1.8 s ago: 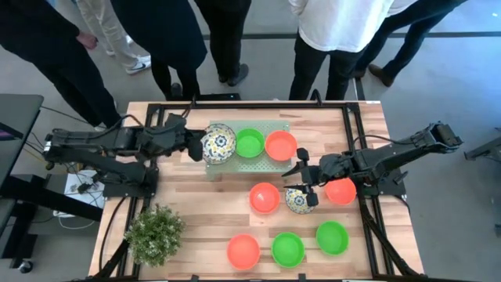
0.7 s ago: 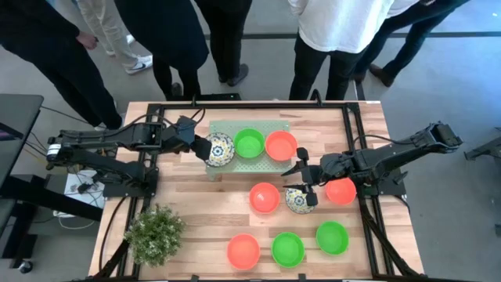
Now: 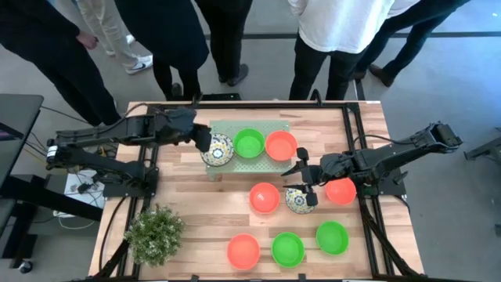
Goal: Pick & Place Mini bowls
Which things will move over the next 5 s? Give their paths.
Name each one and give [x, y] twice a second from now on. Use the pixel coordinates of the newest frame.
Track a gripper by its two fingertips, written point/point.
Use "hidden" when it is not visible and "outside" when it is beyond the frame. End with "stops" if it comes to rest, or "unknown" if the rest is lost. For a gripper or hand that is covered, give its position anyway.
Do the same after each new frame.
orange plastic bowl: [265, 198] [265, 198] [265, 198] [265, 198] [265, 194] [270, 183] [276, 170] [286, 152] [295, 137] [285, 141] [282, 143]
robot's left gripper: [208, 127]/[211, 129] [219, 155]/[220, 160] [227, 193]/[227, 198] stops
robot's right gripper: [283, 186]/[281, 176] [281, 185]/[280, 175] [271, 205]/[269, 195] [263, 215]/[262, 206] [265, 210]/[264, 207] [270, 214]/[270, 214] [275, 205]/[275, 205] [288, 168]/[288, 168] [294, 152]/[294, 152] [283, 157]/[283, 157] [281, 156]/[281, 156]

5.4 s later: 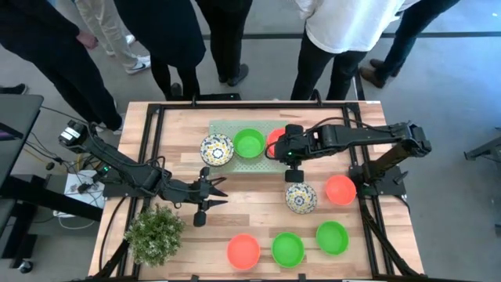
green plastic bowl: [288, 250] [288, 250] [288, 250] [288, 250] [288, 250] [288, 250] [288, 250] [287, 248] [284, 239] [281, 231] [266, 200]
robot's right gripper: [281, 158]/[281, 156] [278, 159]/[278, 155] [281, 184]/[281, 181] [289, 217]/[288, 214] [288, 237]/[288, 233] [285, 235]/[284, 231] [285, 233]/[285, 230] [284, 234]/[284, 230] [287, 233]/[287, 231] [286, 233]/[285, 233] [260, 184]/[260, 184]

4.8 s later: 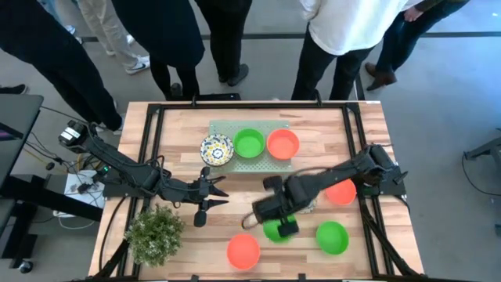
green plastic bowl: [279, 226] [251, 167] [253, 141] [253, 143] [252, 143] [251, 145] stops
robot's right gripper: [273, 207]/[273, 207] [251, 144]/[251, 144] [253, 124]/[253, 124] [250, 129]/[250, 129] [251, 128]/[251, 127] [250, 131]/[249, 127] [250, 131]/[250, 129] [249, 131]/[249, 130] [248, 127]/[248, 127] [251, 132]/[251, 132] [250, 133]/[249, 130]

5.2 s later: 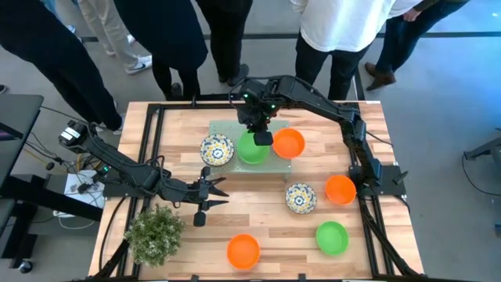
robot's left gripper: [229, 196]/[228, 201] [229, 196]/[228, 201] [229, 196]/[228, 201] [229, 196]/[228, 201] [229, 196]/[229, 201] [230, 196]/[229, 201] [230, 195]/[230, 199] [234, 182]/[234, 186] [235, 175]/[236, 179] stops
robot's right gripper: [249, 133]/[248, 130] [248, 135]/[248, 135] [250, 136]/[249, 135] [246, 137]/[245, 133] [262, 143]/[261, 140] [282, 166]/[281, 163] [296, 207]/[295, 204] [298, 216]/[298, 213] stops

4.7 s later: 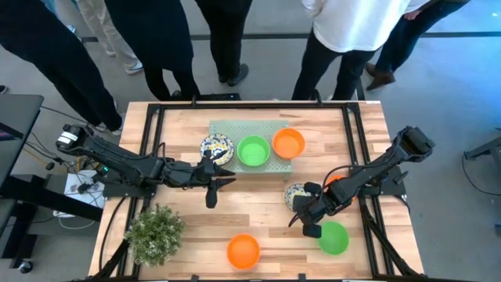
patterned ceramic bowl: [301, 198] [302, 198] [302, 197] [301, 195] [297, 198] [291, 203] [270, 205] [264, 205] [261, 205] [259, 205] [255, 210]
robot's left gripper: [235, 174]/[236, 179] [236, 174]/[236, 179] [236, 174]/[237, 178] [236, 173]/[237, 178] [236, 173]/[237, 178] [237, 184]/[236, 189] [238, 204]/[236, 210] [255, 211]/[250, 221] [257, 209]/[253, 218] [255, 212]/[252, 217] [251, 221]/[251, 222]
robot's right gripper: [301, 216]/[301, 214] [301, 217]/[301, 214] [301, 214]/[301, 212] [302, 212]/[302, 208] [302, 209]/[303, 206] [296, 216]/[296, 215] [273, 218]/[273, 218] [268, 219]/[268, 219] [267, 220]/[267, 219] [262, 218]/[262, 216] [261, 219]/[260, 215]

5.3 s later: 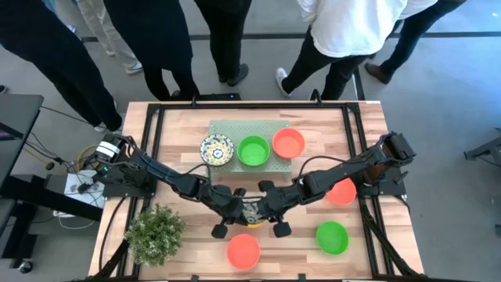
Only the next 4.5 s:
patterned ceramic bowl: [253, 212] [246, 204] [221, 164] [218, 149] stops
robot's left gripper: [248, 225]/[248, 225] [243, 220]/[243, 221] [222, 184]/[222, 184] [221, 161]/[221, 161] [219, 160]/[219, 160] [218, 160]/[218, 162] [220, 159]/[221, 164] [223, 161]/[223, 167] [228, 192]/[226, 198] [236, 204]/[234, 209]
robot's right gripper: [258, 218]/[256, 214] [270, 214]/[269, 210] [289, 191]/[289, 187] [289, 185]/[290, 182] [289, 185]/[290, 181] [289, 185]/[290, 181] [287, 185]/[288, 182] [283, 183]/[283, 179] [271, 201]/[271, 197] [254, 218]/[254, 215]

